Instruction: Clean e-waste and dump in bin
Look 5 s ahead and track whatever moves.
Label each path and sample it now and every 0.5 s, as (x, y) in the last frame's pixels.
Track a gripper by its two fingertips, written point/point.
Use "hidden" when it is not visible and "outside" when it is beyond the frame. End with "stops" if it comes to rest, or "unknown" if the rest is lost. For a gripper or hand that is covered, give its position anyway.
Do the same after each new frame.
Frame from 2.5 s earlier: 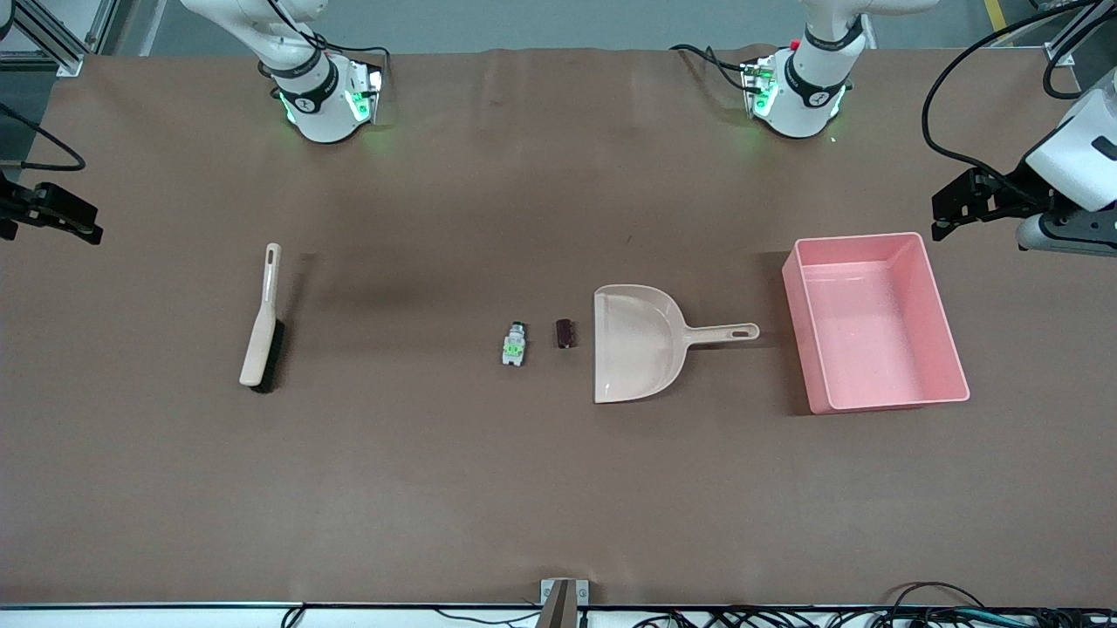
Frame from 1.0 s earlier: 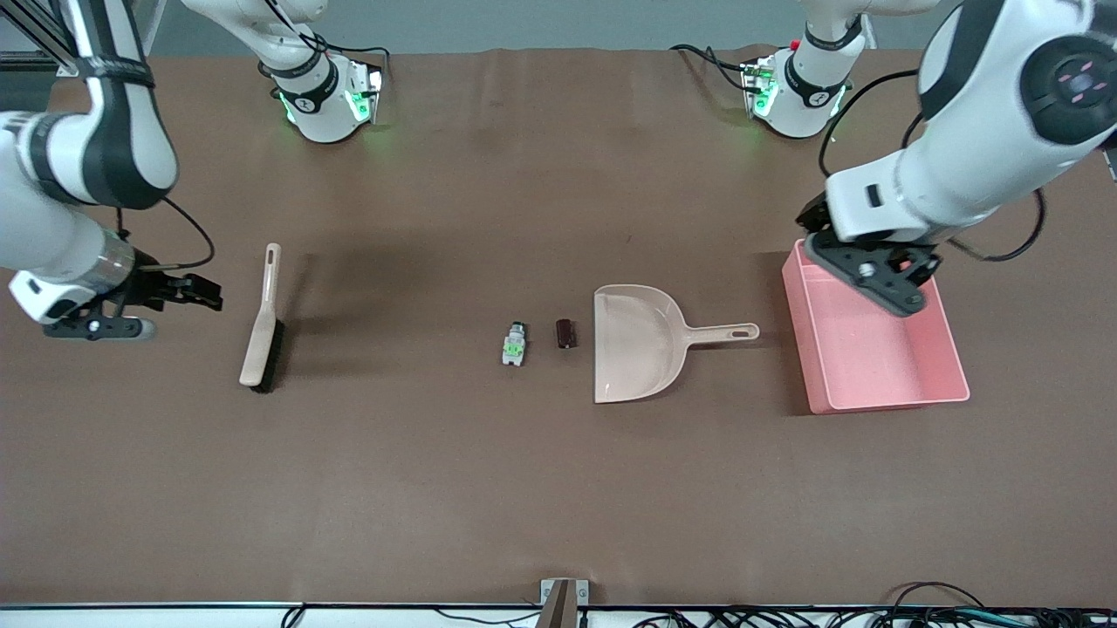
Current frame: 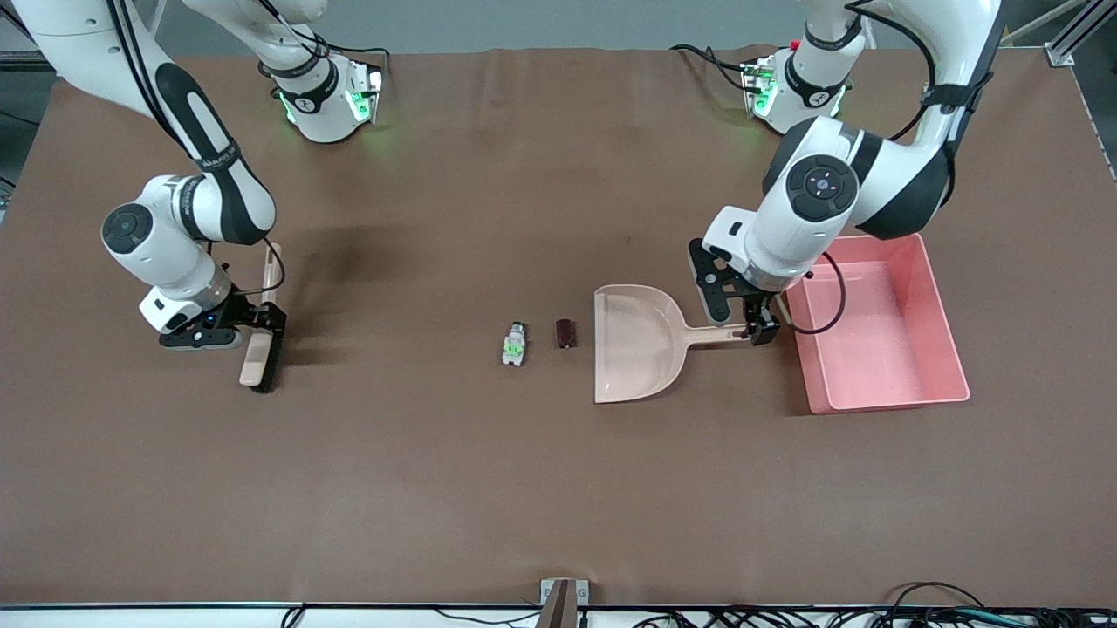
beige hand brush with black bristles: (264, 328) (262, 328) (260, 328) (271, 327) (300, 324) (298, 319) (292, 309) (310, 315) (348, 316) (388, 317) (429, 317)
robot's left gripper: (728, 286)/(745, 335) (714, 303)/(723, 350) (709, 309)/(716, 356) (701, 309)/(704, 355) (700, 318)/(702, 362) (698, 322)/(700, 361) (698, 327)/(699, 359) (699, 333)/(700, 355) stops
robot's right gripper: (237, 336)/(279, 334) (248, 337)/(275, 336) (252, 338)/(272, 336) (255, 335)/(275, 334) (292, 330)/(312, 330) (290, 324)/(310, 324) (281, 318)/(300, 319) (293, 327)/(314, 326) (347, 321)/(367, 320) (379, 334)/(399, 334) (423, 328)/(443, 328)

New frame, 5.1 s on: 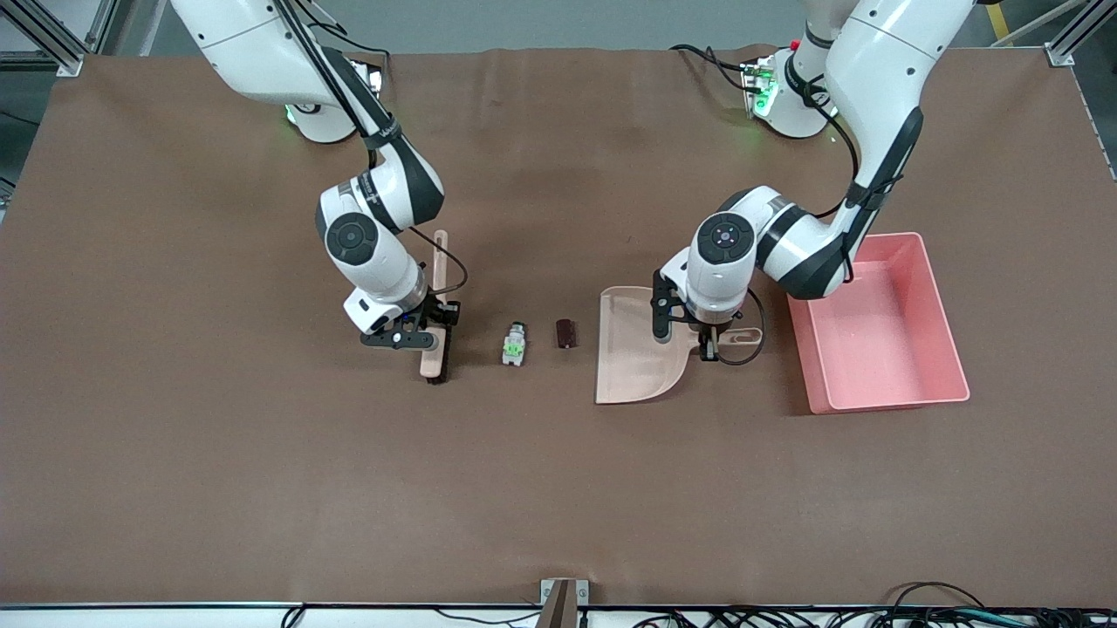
beige hand brush with black bristles: (436, 318) (465, 307) (487, 306) (500, 311) (515, 311) (532, 309) (546, 306) (567, 300) (584, 298) (607, 290) (593, 296)
small white and green electronic part: (513, 345) (513, 345) (515, 345) (518, 345) (530, 344) (547, 344) (562, 341) (581, 336) (598, 334) (617, 330) (625, 329)
dark cylindrical capacitor: (565, 333) (565, 333) (565, 333) (565, 333) (565, 333) (569, 333) (581, 332) (599, 329) (642, 325) (655, 324) (656, 324)
robot's right gripper: (428, 326)/(448, 326) (454, 315)/(474, 316) (483, 313)/(503, 315) (490, 321)/(510, 323) (507, 319)/(527, 321) (524, 318)/(545, 320) (537, 314)/(557, 315) (559, 303)/(579, 305) (577, 304)/(597, 305) (598, 297)/(617, 299) (590, 297)/(610, 301)

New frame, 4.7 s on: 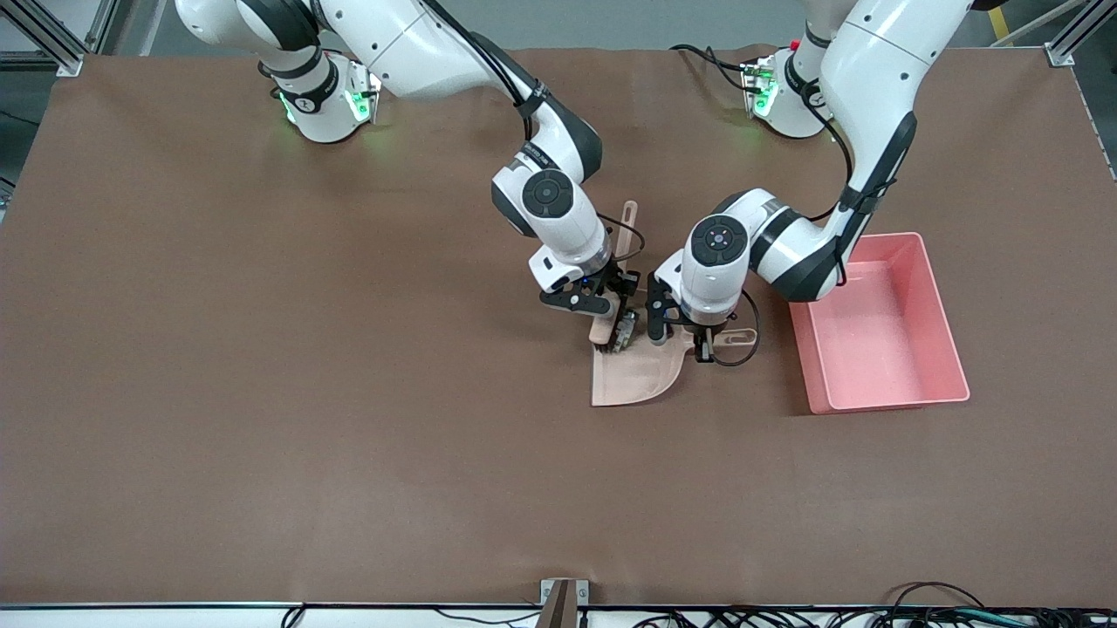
beige hand brush with black bristles: (616, 286) (574, 303) (458, 315) (352, 324) (285, 324) (254, 315) (263, 308) stops
beige dustpan: (648, 345) (647, 346) (644, 350) (641, 354) (667, 356) (733, 357) (802, 361) (852, 356) (880, 341) (904, 324) (922, 313)
small white and green electronic part: (625, 328) (625, 330) (621, 334) (618, 338) (646, 338) (710, 339) (772, 344) (819, 339) (844, 327) (865, 314) (877, 315)
dark cylindrical capacitor: (656, 324) (656, 325) (654, 327) (654, 330) (682, 328) (737, 335) (797, 345) (845, 342) (869, 330) (888, 316) (891, 307)
robot's left gripper: (698, 338)/(699, 353) (699, 338)/(700, 353) (703, 342)/(705, 358) (692, 339)/(695, 355) (726, 338)/(731, 355) (794, 332)/(799, 351) (876, 338)/(882, 357) (928, 335)/(935, 354) (969, 318)/(975, 338) (981, 304)/(985, 323) (999, 296)/(1003, 315)
robot's right gripper: (605, 293)/(625, 296) (567, 314)/(587, 319) (459, 325)/(478, 330) (338, 333)/(358, 338) (271, 330)/(290, 336) (235, 323)/(255, 325) (257, 314)/(276, 315) (244, 312)/(279, 315) (219, 312)/(264, 316) (92, 292)/(154, 298) (15, 262)/(88, 270)

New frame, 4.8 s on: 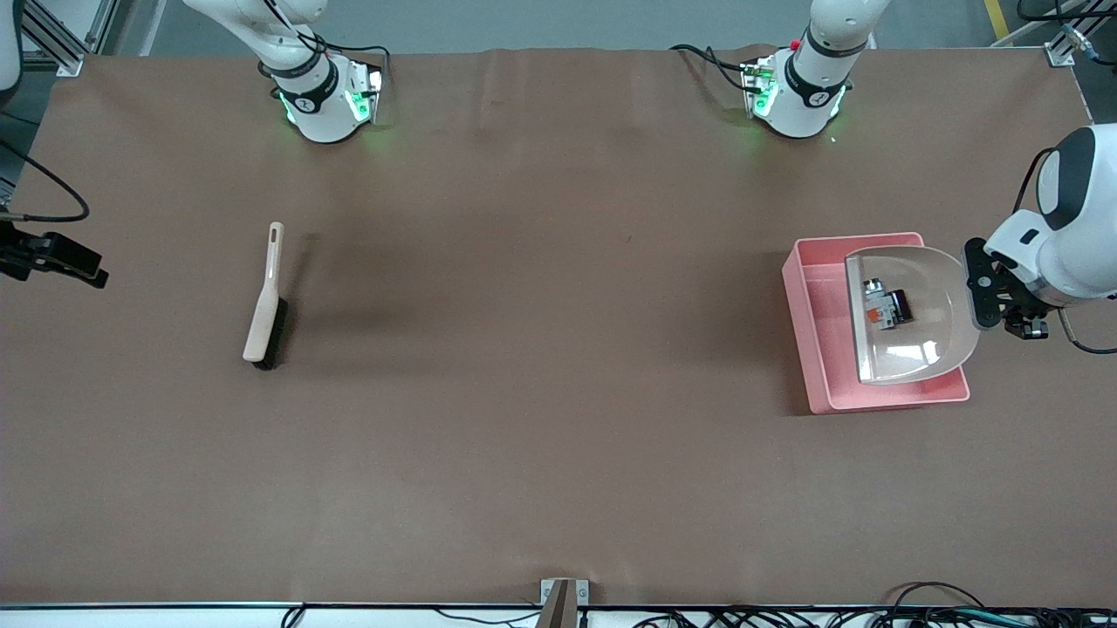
beige dustpan: (920, 312) (927, 313) (933, 315) (929, 318) (877, 330) (825, 342) (797, 347) (718, 347) (648, 336) (637, 333) (651, 342)
small white and green electronic part: (878, 305) (875, 333) (872, 361) (869, 384) stops
dark cylindrical capacitor: (901, 307) (873, 307) (845, 307) (822, 307) hidden hidden hidden hidden (824, 312) stops
robot's left gripper: (996, 298)/(999, 317) (1009, 293)/(1012, 312) (1016, 295)/(1018, 315) (1017, 305)/(1020, 325) (945, 316)/(946, 336) (888, 337)/(890, 357) (868, 340)/(871, 360) (789, 337)/(791, 357) (709, 330)/(709, 349) (688, 325)/(687, 341) (704, 334)/(705, 350)
robot's right gripper: (30, 274)/(101, 281) (32, 245)/(108, 249) (33, 256)/(109, 259) (28, 243)/(102, 247) (26, 257)/(101, 260) (25, 279)/(100, 282) (23, 283)/(97, 287) (19, 283)/(93, 287) (14, 282)/(88, 287) (10, 279)/(84, 285) (19, 275)/(92, 281)

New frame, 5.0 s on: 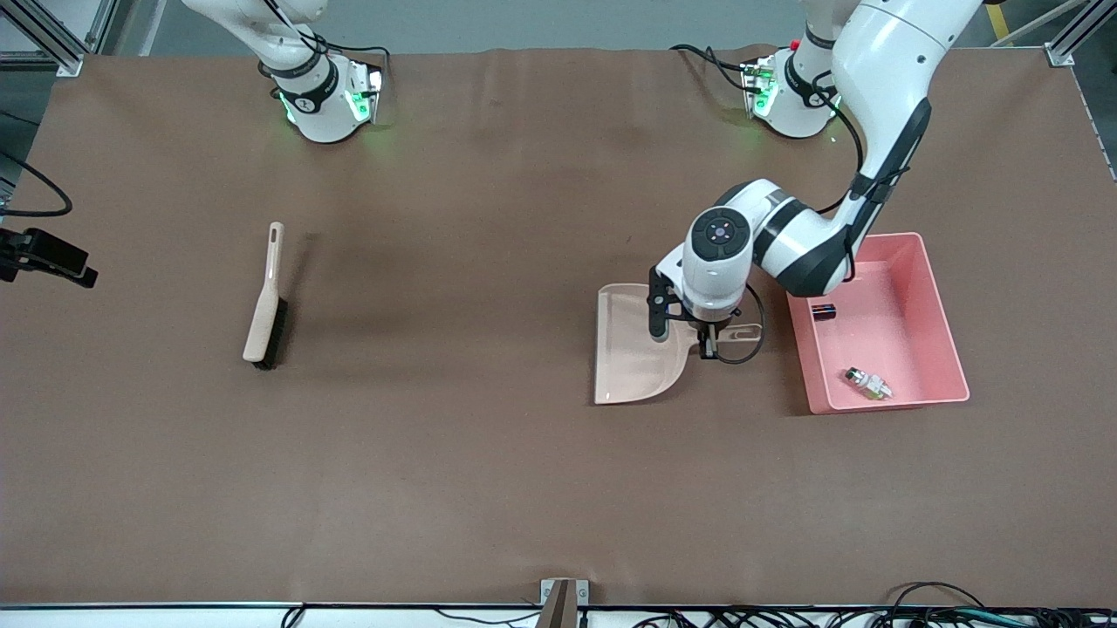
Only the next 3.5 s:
robot's left gripper: (702, 333)/(703, 348) (703, 336)/(704, 352) (699, 329)/(700, 357) (722, 341)/(735, 389) (793, 346)/(831, 395) (875, 323)/(942, 353) (906, 271)/(977, 282) (938, 232)/(1019, 239)

